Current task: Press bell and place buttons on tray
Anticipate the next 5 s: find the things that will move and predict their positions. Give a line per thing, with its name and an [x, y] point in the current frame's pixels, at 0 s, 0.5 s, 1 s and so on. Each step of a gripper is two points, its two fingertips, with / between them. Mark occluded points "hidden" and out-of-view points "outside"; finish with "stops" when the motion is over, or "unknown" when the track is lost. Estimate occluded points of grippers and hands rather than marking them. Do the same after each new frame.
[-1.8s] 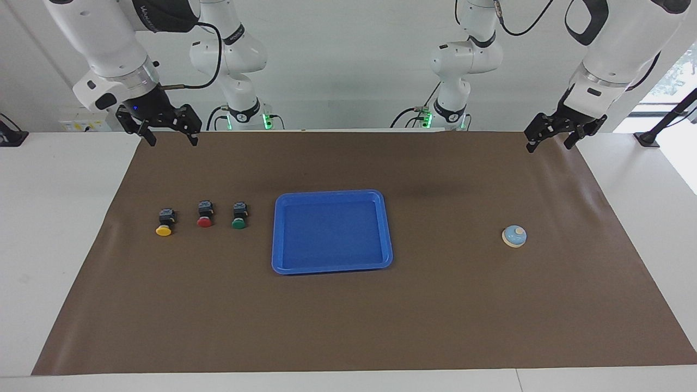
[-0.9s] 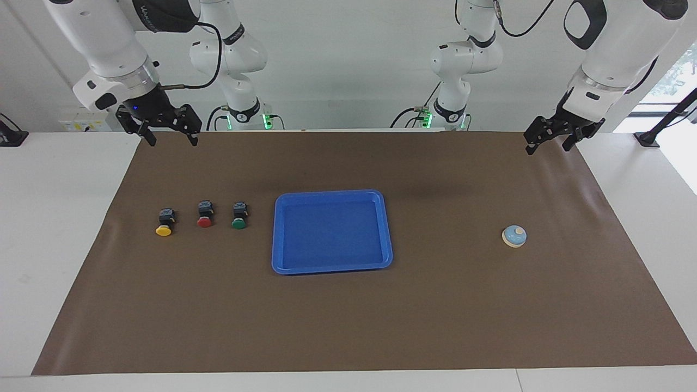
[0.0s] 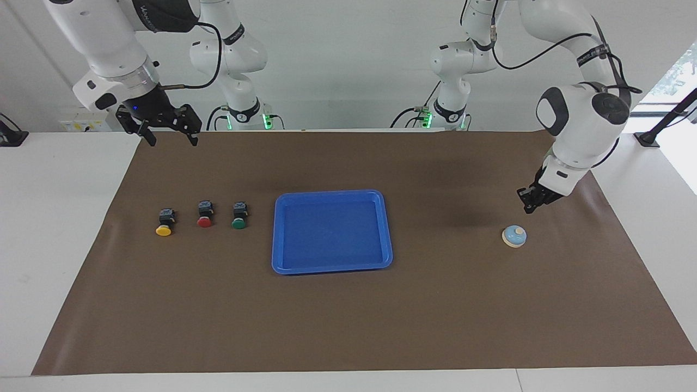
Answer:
robot's left gripper: [532, 209]/[532, 209] [523, 228]/[524, 228] [522, 229]/[522, 229] [523, 209]/[542, 206] [523, 158]/[555, 154] [527, 154]/[559, 151] [530, 154]/[563, 150] [532, 162]/[565, 158] stops
robot's right gripper: [154, 142]/[193, 142] [154, 142]/[193, 142] [154, 142]/[193, 142] [154, 142]/[193, 142] [154, 142]/[193, 142] [154, 142]/[193, 142] [154, 142]/[193, 142] [154, 142]/[193, 142] [154, 142]/[193, 142] [150, 142]/[189, 143] [125, 181]/[161, 181]

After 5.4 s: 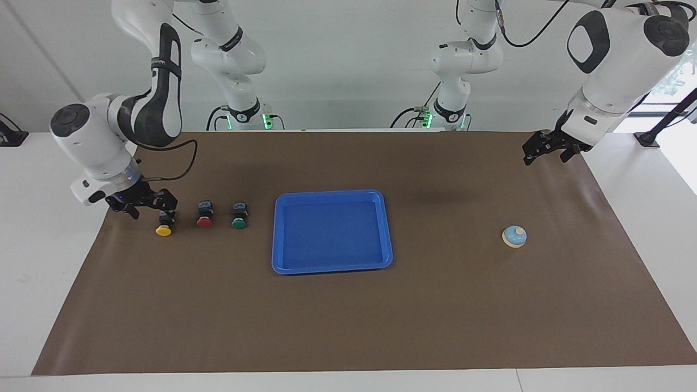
yellow push button: [166, 222] [166, 222] [165, 222] [171, 223] [213, 224] [292, 223] [295, 232] stops
robot's right gripper: [137, 216]/[170, 215] [147, 215]/[177, 214] [148, 218]/[176, 216] [161, 223]/[174, 221] [215, 218]/[230, 218] [289, 223]/[303, 223] [289, 228]/[302, 228] [267, 219]/[298, 220] [186, 215]/[220, 214] [185, 215]/[216, 214] [192, 215]/[221, 212]

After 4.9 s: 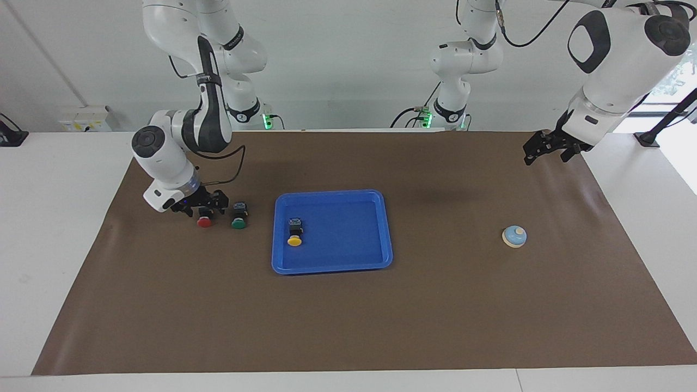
red push button: [205, 215] [205, 215] [204, 216] [223, 222] [296, 227] [324, 241] stops
robot's right gripper: [192, 214]/[221, 212] [189, 213]/[218, 209] [195, 212]/[210, 210] [208, 219]/[221, 217] [299, 224]/[313, 223] [317, 238]/[330, 236] [300, 228]/[331, 226] [224, 217]/[258, 214] [220, 212]/[251, 209] [225, 213]/[254, 210] [232, 217]/[251, 215]

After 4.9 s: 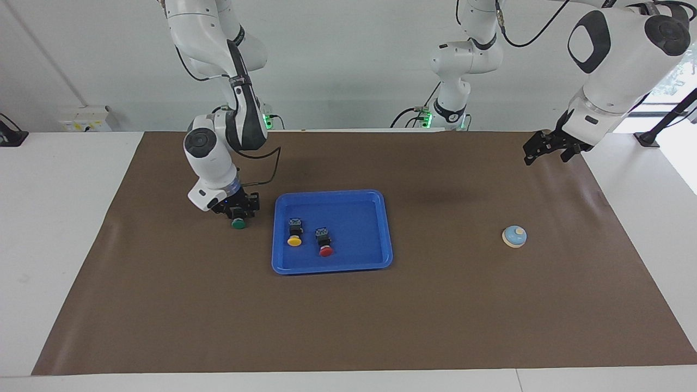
green push button: [240, 216] [255, 215] [302, 214] [333, 225] [344, 230] stops
robot's right gripper: [230, 216]/[252, 214] [238, 217]/[252, 216] [310, 212]/[325, 211] [338, 227]/[352, 225] [329, 222]/[357, 220] [272, 194]/[308, 191] [202, 172]/[239, 167] [160, 161]/[199, 157] [157, 158]/[195, 155] [156, 157]/[194, 154] [151, 154]/[190, 151]

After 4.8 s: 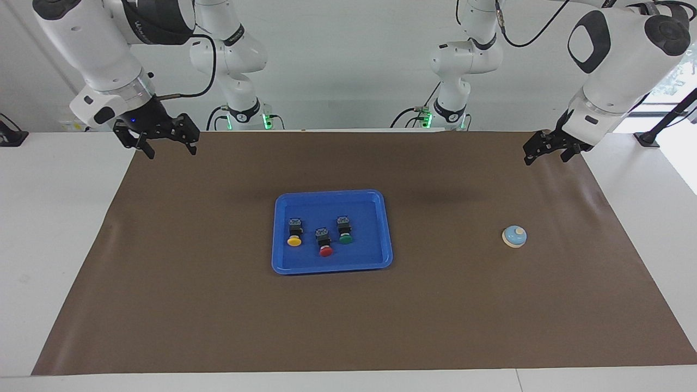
robot's left gripper: [532, 160]/[565, 156] [532, 160]/[565, 156] [532, 160]/[565, 156] [532, 160]/[565, 156] [530, 160]/[562, 157] [539, 195]/[547, 194] [530, 229]/[530, 229] [524, 229]/[524, 229] [528, 215]/[537, 213] [530, 160]/[561, 156] [528, 148]/[561, 144]

